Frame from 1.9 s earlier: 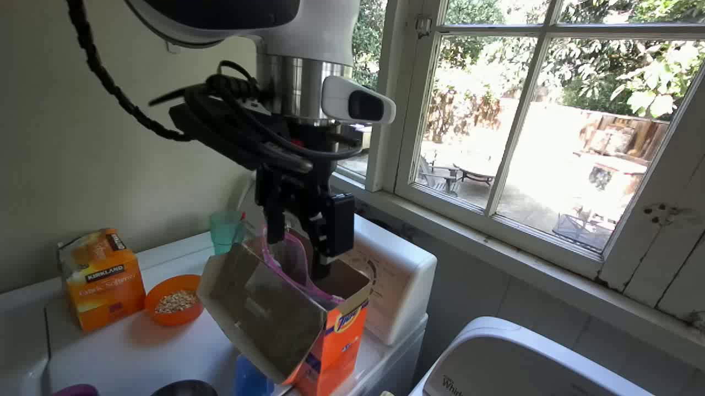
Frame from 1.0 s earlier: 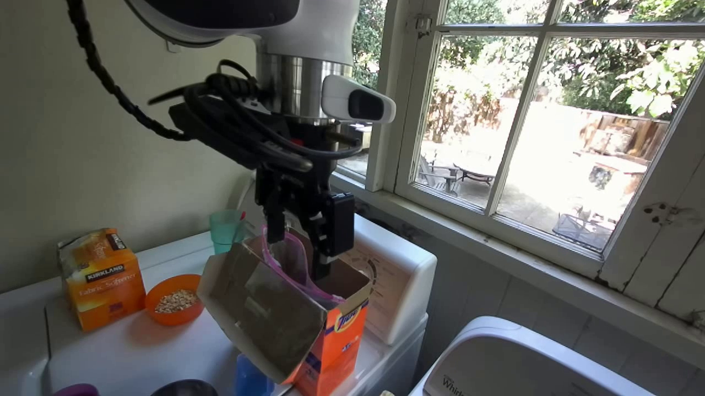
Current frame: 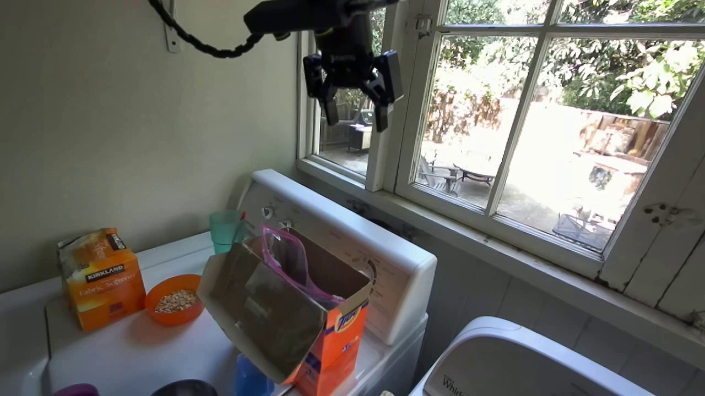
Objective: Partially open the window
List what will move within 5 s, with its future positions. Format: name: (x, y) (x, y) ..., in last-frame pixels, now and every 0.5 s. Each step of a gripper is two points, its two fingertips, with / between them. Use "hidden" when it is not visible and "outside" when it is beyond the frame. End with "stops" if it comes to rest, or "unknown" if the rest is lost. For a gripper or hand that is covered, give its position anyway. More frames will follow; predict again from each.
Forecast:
gripper: (382, 132)/(336, 126) (424, 56)/(381, 63) (432, 47)/(390, 53) (433, 41)/(392, 47) (429, 28)/(394, 28) (430, 27)/(395, 27) (433, 7)/(398, 8) (434, 16)/(402, 14) (434, 18)/(402, 16) stops

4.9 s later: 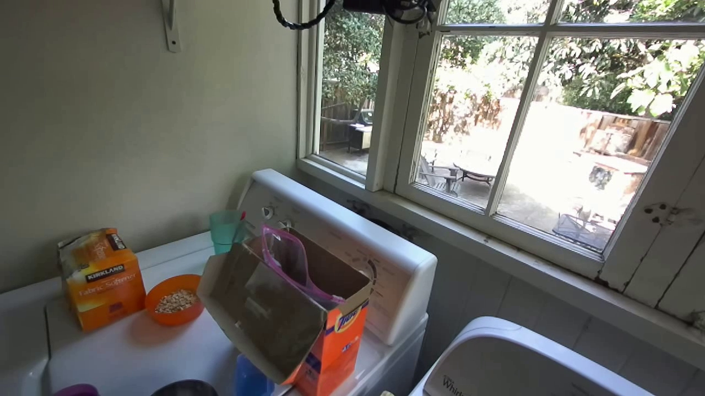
gripper: (435, 21)/(404, 18) (433, 21)/(409, 19) (431, 23)/(411, 21) (429, 24)/(415, 23) (423, 24)/(421, 24) (424, 24)/(423, 24) (421, 25)/(421, 25) (422, 26)/(414, 26) (435, 20)/(409, 20) (435, 22)/(414, 22) (433, 24)/(418, 24)

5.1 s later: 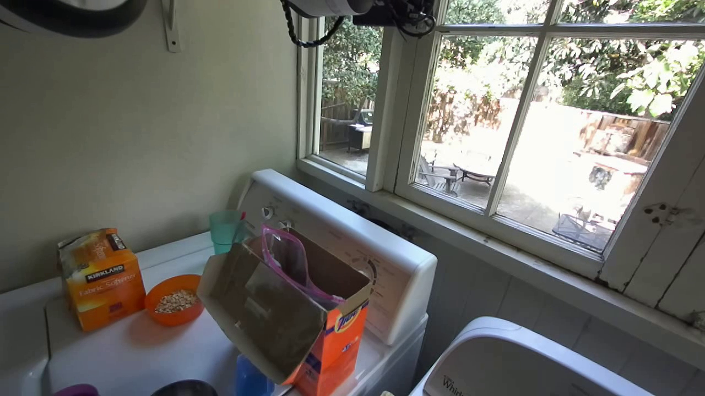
white wooden window sash: (535, 117) (535, 117) (535, 117) (535, 117) (535, 117) (535, 117) (534, 117) (532, 116) (528, 116) (521, 117) (516, 118)
gripper: (432, 23)/(418, 23) (430, 20)/(420, 21) (431, 21)/(422, 21) (427, 22)/(422, 22) (427, 23)/(423, 23) (426, 23)/(422, 22) (425, 25)/(422, 22) (422, 25)/(420, 21) (414, 23)/(412, 19) (402, 19)/(400, 14) (389, 10)/(387, 6)

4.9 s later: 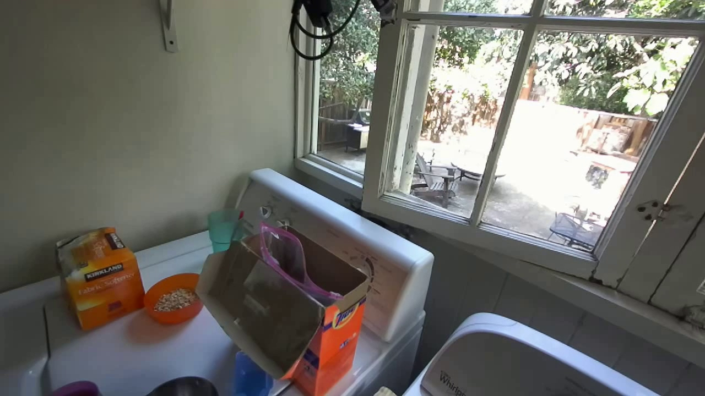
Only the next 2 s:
gripper: (391, 12)/(389, 7) (343, 25)/(334, 14) outside outside outside

